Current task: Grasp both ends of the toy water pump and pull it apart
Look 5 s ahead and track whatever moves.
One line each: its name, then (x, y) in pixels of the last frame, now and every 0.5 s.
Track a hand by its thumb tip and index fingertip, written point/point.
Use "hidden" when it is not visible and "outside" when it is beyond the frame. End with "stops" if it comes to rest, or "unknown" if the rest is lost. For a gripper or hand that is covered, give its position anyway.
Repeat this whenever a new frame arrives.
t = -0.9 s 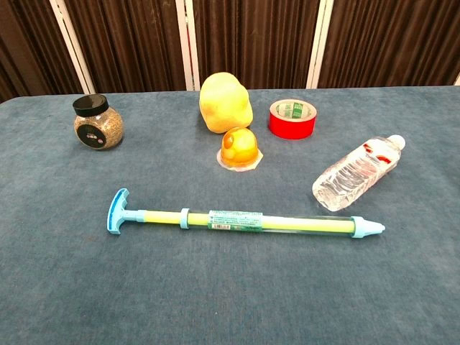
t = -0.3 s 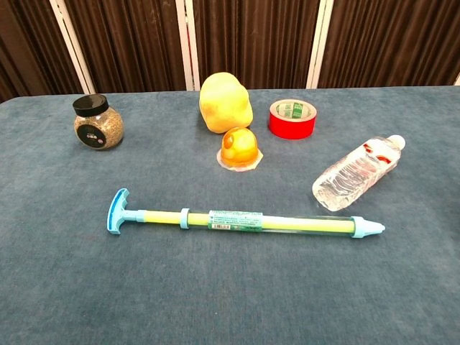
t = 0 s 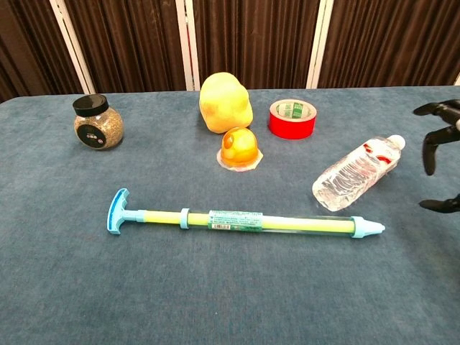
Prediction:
blue and yellow toy water pump: (241, 221) (241, 221) (241, 221) (241, 220) (245, 216) (247, 213) (241, 213) (245, 204) (252, 197) (262, 187) (270, 169)
left robot hand: outside outside outside outside outside (20, 160)/(24, 113) (124, 167)/(125, 136) (176, 197)/(176, 170) (171, 210)/(172, 182) (163, 201)/(168, 192) (148, 179)/(154, 177)
right robot hand: (421, 204)/(430, 173) (364, 229)/(366, 198) (332, 237)/(331, 207) (322, 243)/(320, 215) (322, 240)/(323, 217) (323, 238)/(325, 215) (316, 235)/(319, 212) (320, 223)/(322, 202) (326, 216)/(329, 194) (334, 207)/(337, 185) (347, 193)/(350, 171)

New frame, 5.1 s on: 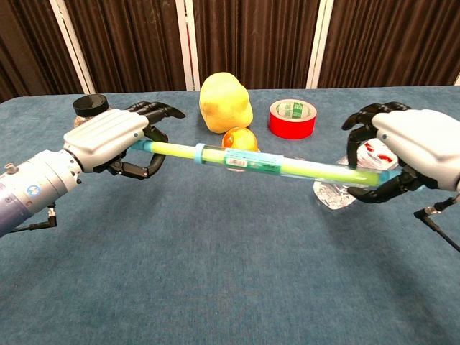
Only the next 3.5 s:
blue and yellow toy water pump: (271, 165) (279, 146) (290, 126) (302, 108) (305, 100) (304, 98) (304, 110) (304, 156)
left robot hand: (145, 175)/(150, 172) (123, 167)/(128, 165) (97, 155)/(102, 153) (71, 143)/(77, 141) (57, 142)/(63, 140) (52, 143)/(57, 140) (54, 151)/(60, 148) (73, 177)/(86, 166)
right robot hand: (349, 190)/(353, 168) (387, 165)/(392, 145) (425, 140)/(433, 122) outside outside outside outside outside

